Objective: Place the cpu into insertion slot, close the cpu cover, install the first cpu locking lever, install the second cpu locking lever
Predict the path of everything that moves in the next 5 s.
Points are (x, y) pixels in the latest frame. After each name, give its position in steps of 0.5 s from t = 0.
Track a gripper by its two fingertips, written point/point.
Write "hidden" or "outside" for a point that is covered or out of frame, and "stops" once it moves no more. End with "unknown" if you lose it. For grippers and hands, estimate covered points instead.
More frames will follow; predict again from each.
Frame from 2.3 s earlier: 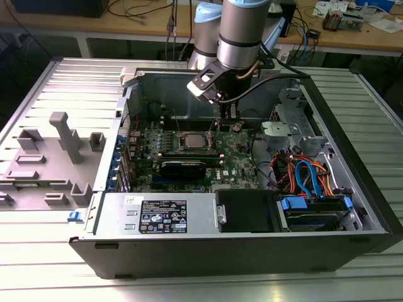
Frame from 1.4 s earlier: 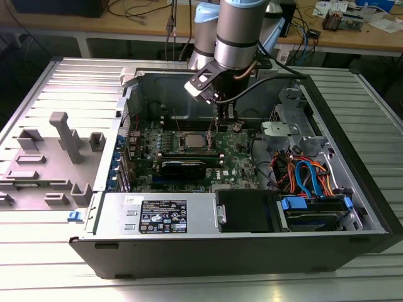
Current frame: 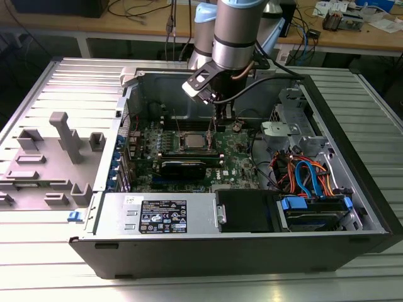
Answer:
metal CPU socket cover: (212, 130) (211, 130) (211, 130) (210, 130) (208, 131) (204, 134) (200, 137) (196, 140) stops

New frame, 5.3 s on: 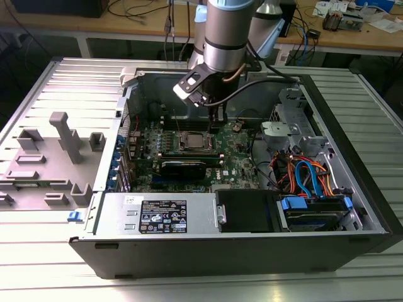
gripper: (212, 132)/(212, 132) (209, 133)/(209, 132) (204, 132)/(204, 132) (198, 132)/(198, 131) (197, 131)/(197, 131) (196, 131)/(196, 131) (196, 131)/(196, 131) stops

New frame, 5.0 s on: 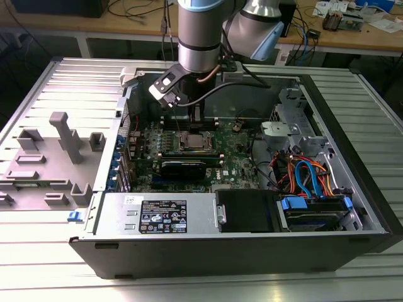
gripper: (193, 132)/(193, 132) (191, 133)/(191, 133) (191, 133)/(191, 133) (190, 134)/(190, 134) (188, 136)/(188, 136) (186, 138)/(186, 138) (185, 140)/(185, 140) (186, 138)/(186, 138) (193, 139)/(193, 138) stops

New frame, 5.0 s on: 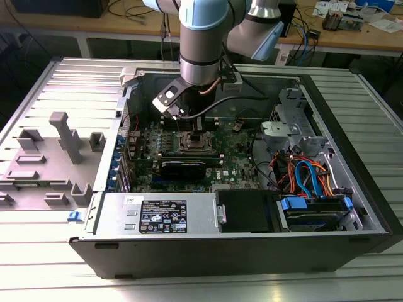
gripper: (194, 139)/(194, 138) (194, 139)/(194, 138) (194, 138)/(194, 137) (194, 131)/(194, 131) (195, 126)/(194, 126) (195, 123)/(195, 123) stops

